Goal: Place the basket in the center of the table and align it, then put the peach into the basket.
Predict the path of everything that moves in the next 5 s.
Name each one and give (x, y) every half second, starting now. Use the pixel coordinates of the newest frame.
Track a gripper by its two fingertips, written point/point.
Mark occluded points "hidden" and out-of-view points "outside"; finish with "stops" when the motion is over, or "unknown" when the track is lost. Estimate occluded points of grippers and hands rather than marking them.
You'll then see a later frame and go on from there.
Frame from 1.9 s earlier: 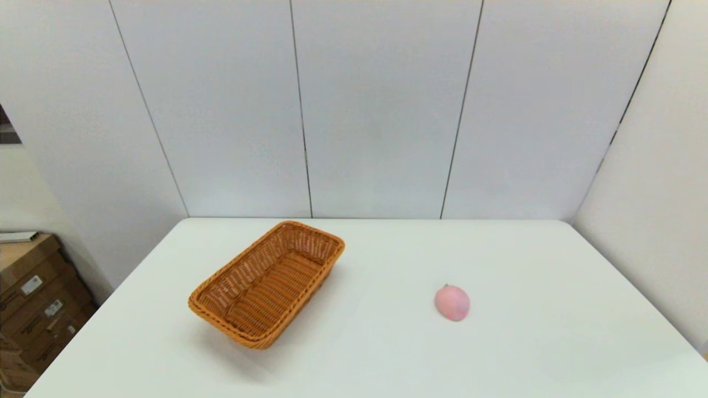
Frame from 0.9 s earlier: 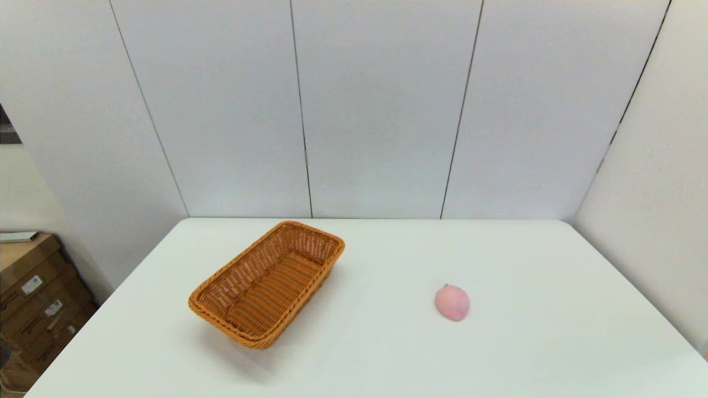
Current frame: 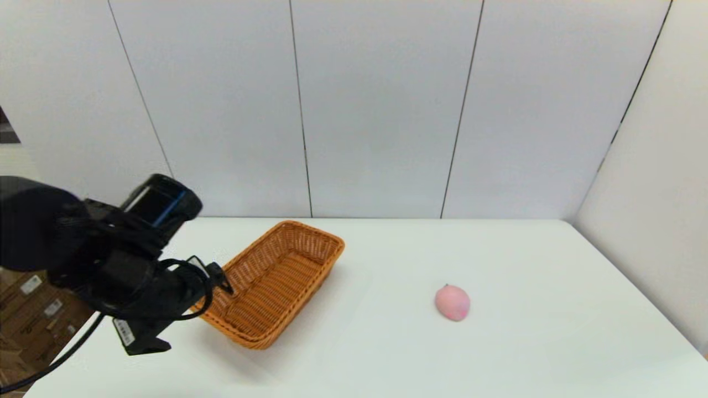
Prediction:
brown wicker basket: (268, 284) (268, 284) (268, 284) (268, 284) (271, 281) (297, 282) (322, 282) (345, 285) (356, 296) (366, 306) (374, 316)
robot's left gripper: (167, 342)/(226, 291) (191, 355)/(243, 308) (210, 338)/(253, 295) (217, 341)/(258, 300) (228, 333)/(250, 311) (235, 324)/(240, 318) (252, 297)/(257, 292) (269, 310)/(275, 306) (282, 317)/(288, 315) (295, 312)/(300, 310) (303, 318)/(309, 317)

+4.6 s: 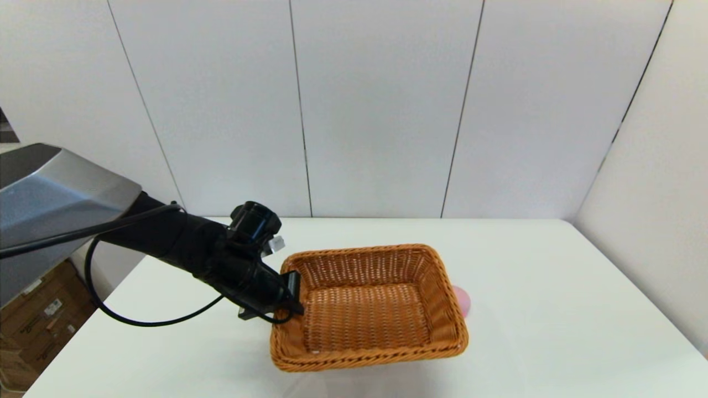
brown wicker basket: (368, 308) (375, 318) (382, 327) (380, 325) stops
robot's left gripper: (296, 312)/(302, 310) (306, 317)/(312, 316) (308, 325)/(313, 323) (304, 324)/(310, 323) (294, 327)/(320, 319) (278, 282)/(315, 271) (191, 223)/(244, 214) outside outside outside outside

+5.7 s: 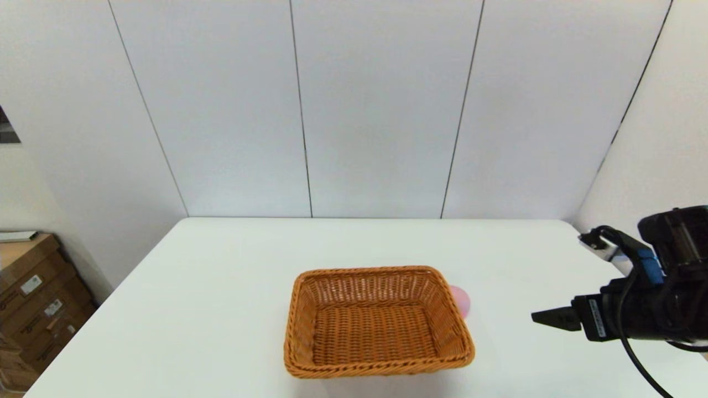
pink peach: (452, 302) (452, 302) (452, 302) (452, 302) (452, 302) (452, 302) (452, 302) (453, 300) (443, 294) (427, 286) (410, 279)
robot's right gripper: (536, 317)/(586, 312) (500, 306)/(543, 303) (478, 312)/(519, 308) (465, 310)/(504, 306) (451, 309)/(489, 305) (446, 309)/(484, 305) (442, 304)/(479, 300) (453, 304)/(468, 303) (470, 296)/(471, 296) (476, 243)/(478, 243) (414, 281)/(415, 280)

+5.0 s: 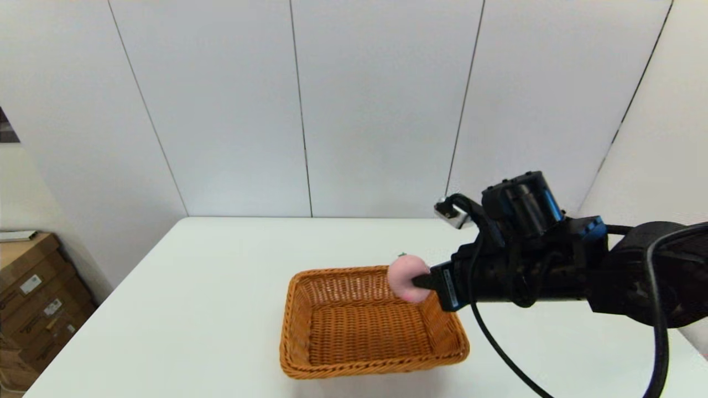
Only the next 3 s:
pink peach: (410, 279) (396, 296) (382, 313) (371, 326) stops
robot's right gripper: (414, 281)/(415, 280) (393, 294)/(409, 287) (415, 267)/(447, 259) (524, 209)/(568, 206) (705, 268)/outside outside outside

